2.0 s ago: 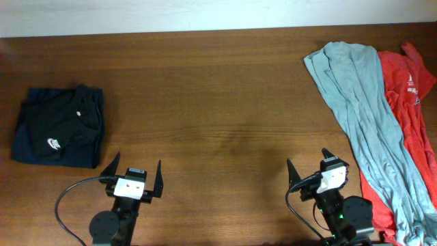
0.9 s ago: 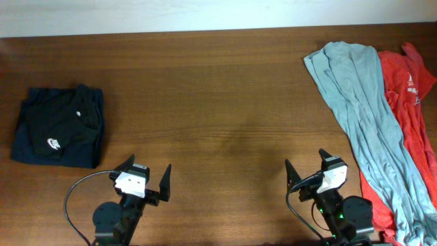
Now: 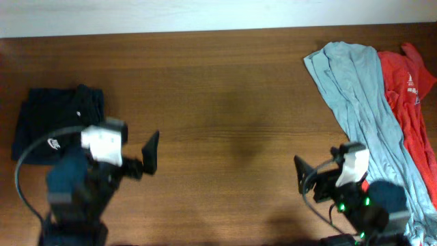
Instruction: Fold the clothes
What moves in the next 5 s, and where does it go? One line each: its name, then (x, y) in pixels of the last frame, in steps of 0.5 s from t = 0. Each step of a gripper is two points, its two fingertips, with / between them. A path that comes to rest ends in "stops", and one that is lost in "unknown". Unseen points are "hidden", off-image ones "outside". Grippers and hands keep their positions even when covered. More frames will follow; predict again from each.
light blue t-shirt: (374, 133) (374, 133) (374, 133) (374, 133) (374, 133) (374, 133) (374, 134) (350, 130) (289, 138) (264, 146) (264, 146)
robot's left gripper: (113, 122)/(153, 130) (137, 100)/(170, 104) (157, 120)/(184, 122) (144, 119)/(175, 125) (145, 116)/(176, 123) (159, 117)/(189, 128) (159, 117)/(189, 128) (159, 117)/(189, 128) (133, 114)/(167, 122) (112, 112)/(148, 116) (141, 138)/(170, 139)
robot's right gripper: (297, 157)/(332, 149) (304, 126)/(339, 132) (372, 128)/(393, 156) (321, 98)/(345, 107) (302, 78)/(326, 83) (313, 86)/(331, 92) (328, 96)/(330, 97) (271, 83)/(271, 83) (190, 143)/(190, 143) (184, 177)/(193, 161) (258, 115)/(283, 111)

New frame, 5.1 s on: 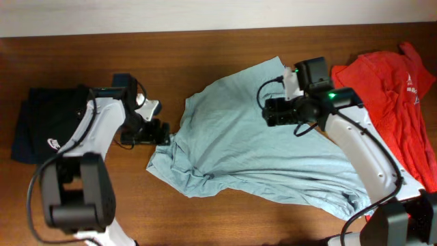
light blue t-shirt: (264, 146) (264, 146) (261, 146) (255, 145) (237, 143) (234, 143) (234, 143) (224, 141) (207, 136) (203, 134) (210, 126)
robot's left gripper: (145, 143)/(169, 143) (157, 146)/(162, 146) (139, 150)/(139, 150) (83, 160)/(83, 160) (64, 160)/(75, 153) (162, 68)/(184, 77) (190, 76)/(205, 83) (194, 90)/(194, 90) (121, 89)/(121, 89) (106, 71)/(123, 70) (85, 42)/(112, 41)
robot's right gripper: (264, 114)/(289, 112) (269, 113)/(294, 112) (275, 119)/(302, 117) (277, 120)/(302, 119) (270, 127)/(292, 126) (267, 133)/(290, 133) (269, 147)/(292, 147) (268, 148)/(293, 148) (268, 139)/(294, 139) (293, 133)/(293, 134) (301, 99)/(301, 99)

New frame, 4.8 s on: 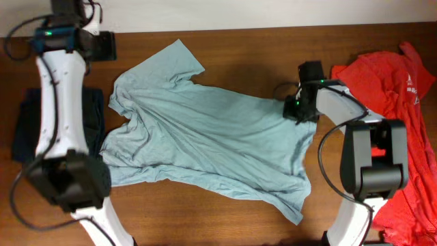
light blue t-shirt: (203, 134) (217, 118) (218, 116) (218, 116) (218, 116) (218, 116) (223, 122) stops
robot's left gripper: (89, 50)/(113, 48) (96, 52)/(125, 52) (103, 93)/(128, 93) (50, 132)/(92, 126) (114, 163)/(143, 155) (120, 166)/(149, 158) (119, 163)/(150, 155) (144, 164)/(163, 163) (136, 171)/(152, 170) (137, 173)/(154, 171) (140, 177)/(159, 176)
robot's right gripper: (292, 116)/(293, 116) (316, 82)/(316, 83) (326, 59)/(345, 66) (306, 74)/(346, 71) (281, 164)/(315, 168) (297, 196)/(313, 200) (313, 209)/(314, 209) (314, 215)/(315, 215) (314, 215)/(315, 215) stops

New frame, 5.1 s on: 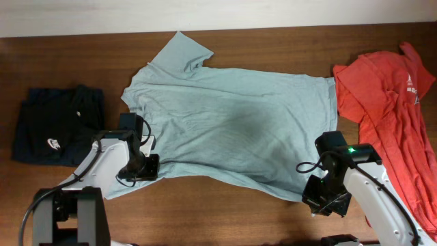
light blue t-shirt: (225, 124) (225, 125) (226, 126) (220, 115) (218, 112) stops
robot's left gripper: (145, 177)/(154, 176) (149, 186)/(149, 186) (146, 192)/(146, 192) (138, 149)/(138, 149) (129, 141)/(129, 141) (132, 127)/(137, 128) (126, 145)/(151, 148) (145, 161)/(147, 161) (137, 128)/(138, 128) (142, 159)/(153, 159) (144, 161)/(144, 161)
robot's right gripper: (313, 212)/(314, 212) (313, 210)/(313, 210) (313, 210)/(313, 210) (307, 162)/(308, 162) (320, 137)/(320, 137) (317, 121)/(329, 129) (310, 129)/(334, 144) (310, 129)/(334, 145) stops

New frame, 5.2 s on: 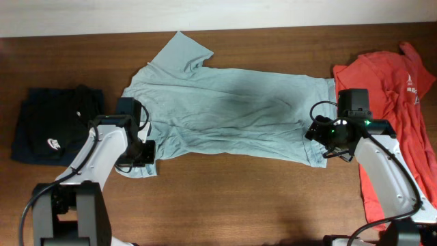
robot's left gripper: (143, 163)/(143, 163) (135, 159)/(150, 159) (144, 171)/(144, 171) (125, 121)/(125, 121) (116, 109)/(132, 112) (100, 135)/(117, 132) (136, 138)/(136, 138) (135, 114)/(135, 114) (135, 111)/(138, 111) (152, 127)/(152, 127) (148, 113)/(148, 113)

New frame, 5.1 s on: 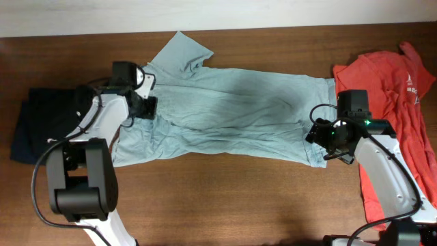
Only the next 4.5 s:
robot's left gripper: (148, 108)/(148, 108) (143, 137)/(143, 137) (141, 132)/(141, 132) (138, 112)/(138, 112) (139, 113)/(139, 113) (155, 116)/(160, 118) (157, 121)/(157, 121) (152, 89)/(152, 89) (142, 105)/(159, 110) (146, 127)/(146, 127)

